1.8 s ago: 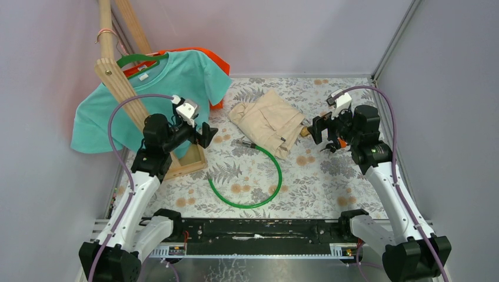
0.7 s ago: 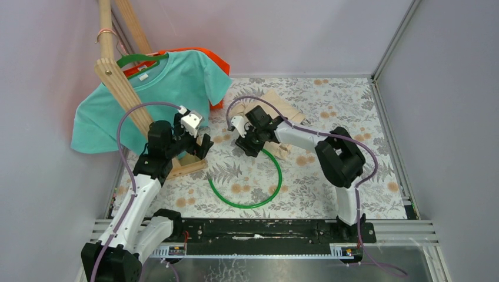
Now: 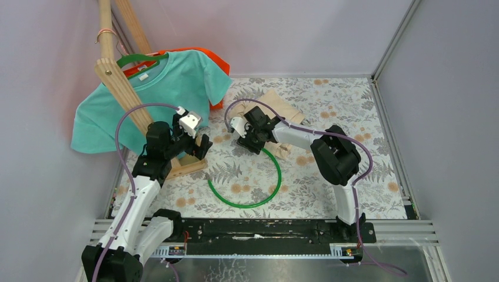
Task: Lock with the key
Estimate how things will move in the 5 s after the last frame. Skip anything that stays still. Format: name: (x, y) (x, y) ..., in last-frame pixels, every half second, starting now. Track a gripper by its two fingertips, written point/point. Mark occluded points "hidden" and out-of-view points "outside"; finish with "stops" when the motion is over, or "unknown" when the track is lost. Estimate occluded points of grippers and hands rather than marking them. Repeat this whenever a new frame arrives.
green cable lock: (246, 175) (246, 175) (250, 173) (270, 166) (280, 163) (279, 163) (277, 162) (274, 156) (276, 156) (279, 159) (281, 159)
small silver keys: hidden hidden hidden hidden hidden hidden (298, 125) (289, 120) (284, 119) stops
robot's left gripper: (195, 128)/(213, 142) (195, 129)/(213, 142) (202, 138)/(217, 154) (217, 146)/(232, 160) (232, 153)/(247, 161) (238, 151)/(249, 157) (246, 152)/(248, 153) (256, 135)/(257, 136) (267, 138)/(268, 139) (270, 141)/(270, 141) (270, 142)/(271, 142)
robot's right gripper: (252, 151)/(255, 142) (252, 151)/(254, 146) (263, 146)/(265, 144) (310, 131)/(313, 130) (310, 137)/(313, 136) (309, 136)/(312, 135) (307, 137)/(310, 136) (294, 135)/(297, 134) (290, 133)/(292, 132) stops

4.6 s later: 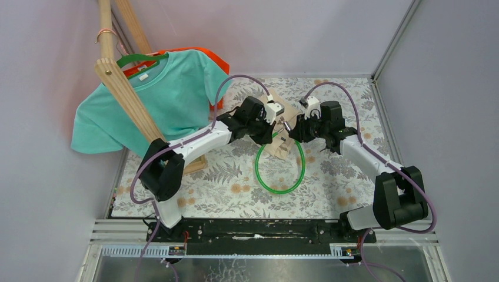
robot's right gripper: (290, 135)/(292, 134) (289, 135)/(292, 134) (288, 135)/(291, 134) (288, 136)/(290, 134) (288, 134)/(291, 132) (287, 135)/(290, 133) (287, 135)/(289, 133) (285, 137)/(287, 135) (282, 139)/(285, 137) (280, 141)/(282, 139) (281, 135)/(283, 132)

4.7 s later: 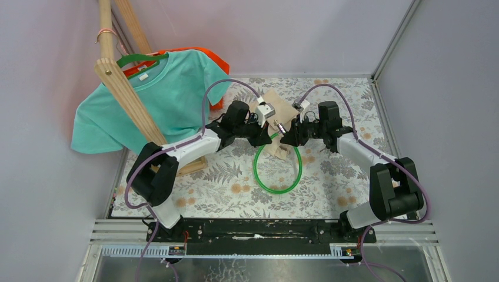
green cable lock: (278, 160) (281, 158) (285, 155) (284, 154) (282, 151) (282, 156) stops
small silver keys: (276, 125) (274, 126) (273, 128) (273, 127) (273, 127) (274, 135) (271, 138) stops
robot's left gripper: (271, 140)/(272, 140) (272, 125)/(273, 127) (272, 139)/(272, 141) (272, 138)/(272, 140) (271, 138)/(271, 140) (271, 143)/(271, 146) (267, 137)/(268, 149) (261, 127)/(262, 142) (270, 129)/(270, 141) (269, 134)/(270, 142) (269, 139)/(269, 142)
robot's right gripper: (280, 141)/(282, 139) (281, 126)/(283, 122) (282, 138)/(283, 134) (281, 137)/(282, 132) (280, 137)/(281, 133) (281, 143)/(281, 138) (279, 146)/(279, 141) stops

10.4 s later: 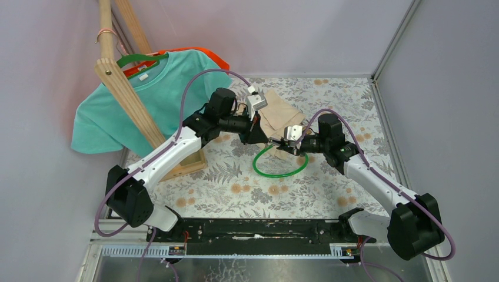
green cable lock: (280, 158) (280, 158) (282, 156) (283, 154) (282, 148) (254, 150) (253, 157) stops
small silver keys: (267, 139) (265, 140) (260, 138) (256, 142) (250, 160) (247, 173) (257, 181) (274, 189) stops
robot's left gripper: (268, 139)/(268, 140) (266, 138)/(266, 139) (259, 135)/(259, 136) (254, 139)/(254, 140) (249, 158)/(249, 159) (247, 171)/(247, 171) (253, 181)/(253, 182) (279, 186)/(279, 188) (276, 184)/(275, 191) (275, 171)/(275, 184) (273, 162)/(273, 180)
robot's right gripper: (278, 147)/(278, 143) (277, 146)/(278, 142) (281, 144)/(282, 139) (283, 142)/(284, 137) (286, 130)/(288, 128) (256, 132)/(258, 130) (263, 132)/(274, 124) (303, 131)/(318, 124) (316, 126)/(333, 122) (331, 131)/(349, 127) (334, 143)/(349, 140)

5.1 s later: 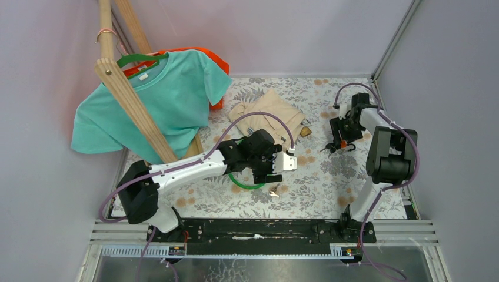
orange padlock with black keys: (340, 145) (340, 145) (336, 140) (324, 132) (307, 129) (306, 132) stops
robot's left gripper: (272, 162)/(272, 181) (271, 161)/(271, 180) (266, 151)/(268, 171) (271, 132)/(279, 147) (286, 127)/(294, 129) (293, 132)/(298, 132) (296, 134)/(299, 134) (297, 135)/(300, 135) (290, 132)/(296, 132) (294, 134)/(298, 134) (297, 136)/(298, 136)
robot's right gripper: (335, 145)/(347, 142) (336, 146)/(345, 143) (333, 144)/(341, 142) (317, 132)/(325, 129) (303, 130)/(310, 127) (302, 132)/(309, 129) (302, 134)/(308, 131) stops

